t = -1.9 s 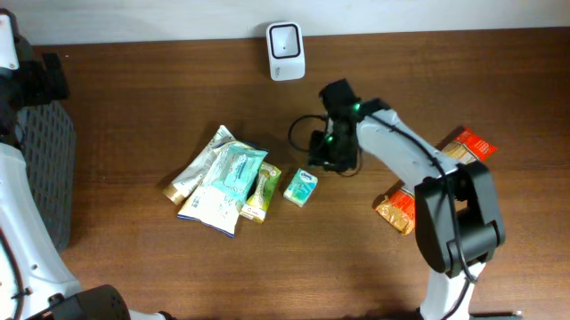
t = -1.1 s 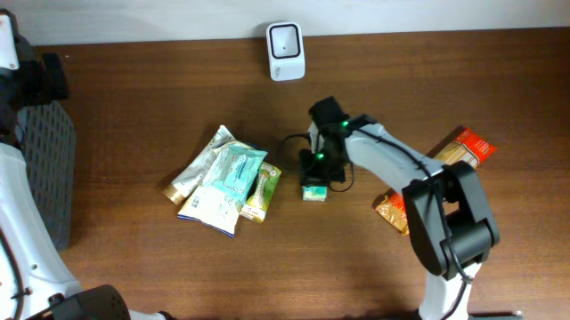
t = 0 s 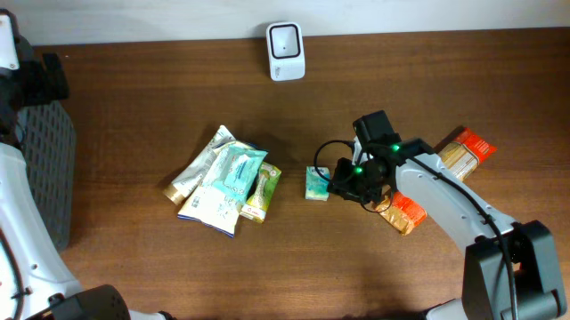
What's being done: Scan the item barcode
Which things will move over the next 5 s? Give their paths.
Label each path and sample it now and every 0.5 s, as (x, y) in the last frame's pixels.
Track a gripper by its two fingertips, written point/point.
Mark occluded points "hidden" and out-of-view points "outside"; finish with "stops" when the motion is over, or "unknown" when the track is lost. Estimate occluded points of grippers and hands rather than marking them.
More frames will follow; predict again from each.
small teal tissue pack: (317, 183) (317, 183) (318, 180) (321, 150) (334, 124) (353, 165) (351, 161) (325, 139) (317, 103) (314, 82) hidden
right gripper: (330, 185)/(349, 197) (328, 186)/(343, 198) (324, 181)/(328, 190) (331, 152)/(334, 158) (347, 127)/(350, 132) (358, 162)/(363, 169) (350, 161)/(356, 168) (326, 147)/(330, 152) (320, 113)/(323, 120) (300, 62)/(305, 66) (293, 32)/(301, 33)

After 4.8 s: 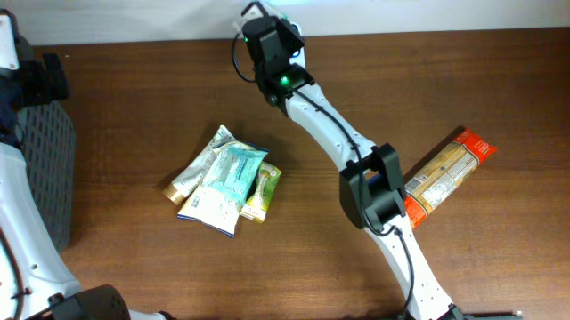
green juice carton: (261, 192) (261, 192) (261, 192) (261, 192) (261, 192) (261, 192) (282, 192) (319, 191) (321, 192) (319, 192) (314, 191)
teal wipes pouch: (236, 172) (236, 172) (236, 172) (236, 172) (236, 173) (235, 173) (246, 182) (263, 196) stops
right gripper: (272, 15)/(280, 14) (324, 57)/(334, 60) (377, 99)/(389, 107) (412, 123)/(431, 133) (373, 135)/(398, 142) (294, 159)/(315, 165) (261, 173)/(285, 178) (305, 164)/(337, 169) (307, 180)/(342, 186) (302, 195)/(334, 202) (306, 192)/(325, 200)

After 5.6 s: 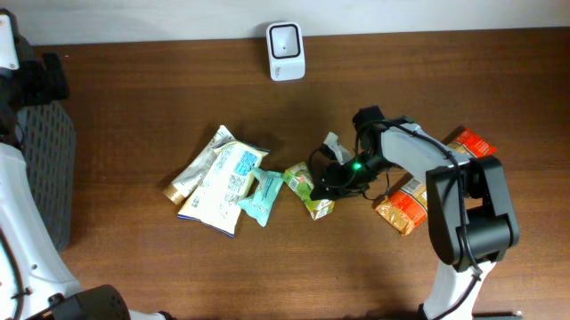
green juice carton: (309, 190) (310, 190) (311, 189) (311, 189) (311, 190) (302, 203) (300, 204) (300, 204) (299, 204) (297, 203) (320, 176)
right gripper: (312, 189)/(314, 197) (322, 184)/(325, 192) (324, 181)/(327, 188) (323, 181)/(328, 187) (326, 186)/(331, 192) (324, 196)/(328, 203) (325, 168)/(328, 175) (319, 170)/(325, 177) (314, 191)/(320, 198) (310, 194)/(315, 202) (322, 176)/(336, 181)

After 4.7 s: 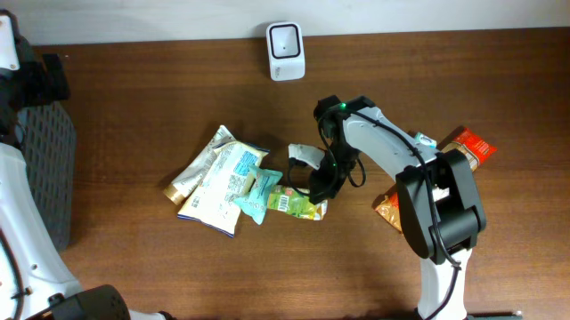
green juice carton: (297, 203) (335, 158) (331, 158) (335, 128) (337, 112) (336, 118) (344, 137) (305, 15) (309, 38) (398, 92) (470, 139)
right gripper: (309, 196)/(313, 204) (331, 162)/(350, 166) (322, 171)/(346, 174) (328, 152)/(340, 158) (332, 141)/(336, 147) (330, 147)/(336, 153) (339, 163)/(345, 170) (301, 14)/(313, 12) (304, 36)/(319, 41) (390, 95)/(406, 103) (409, 126)/(430, 133)

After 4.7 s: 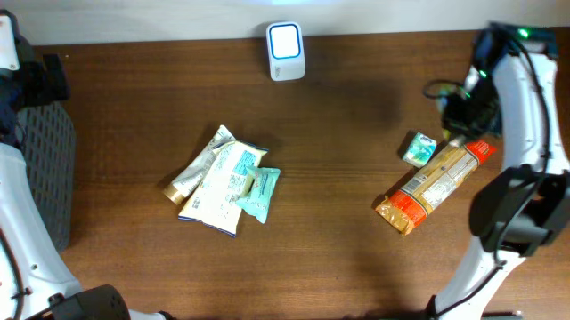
green juice carton: (452, 116) (482, 155) (509, 192) stops
teal wipes pouch: (258, 193) (258, 193) (258, 193) (258, 193) (287, 179) (297, 178) (297, 179) (308, 174) (319, 170) (319, 171) (314, 163)
right gripper: (444, 124)/(460, 133) (385, 126)/(410, 132) (318, 134)/(351, 138) (248, 190)/(272, 190) (285, 169)/(294, 173) (294, 171)/(310, 175) (293, 147)/(308, 153) (310, 144)/(321, 148) (328, 146)/(339, 148) (326, 151)/(344, 151) (307, 160)/(334, 165)

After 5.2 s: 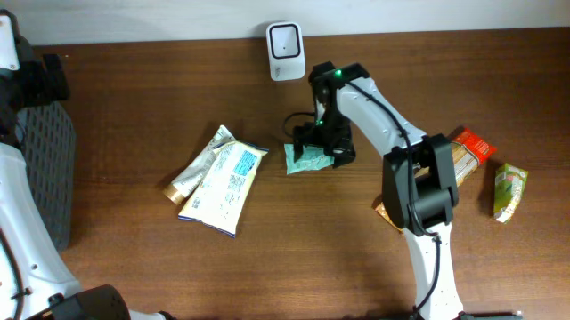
teal wipes pouch: (310, 157) (310, 159) (314, 137) hidden hidden (336, 165) (345, 177) (367, 176) (389, 174) stops
white snack bag with blue trim: (223, 188) (223, 188) (223, 188) (223, 188) (223, 188) (223, 188) (223, 188) (223, 188) (223, 188) (217, 197) (229, 204)
right gripper: (297, 158)/(338, 164) (319, 152)/(338, 156) (315, 76)/(322, 78) (302, 26)/(310, 26) (319, 77)/(328, 78) (335, 128)/(346, 130) (335, 159)/(345, 162) (294, 150)/(306, 156) (254, 142)/(267, 150) (237, 169)/(251, 175) (248, 191)/(257, 192)

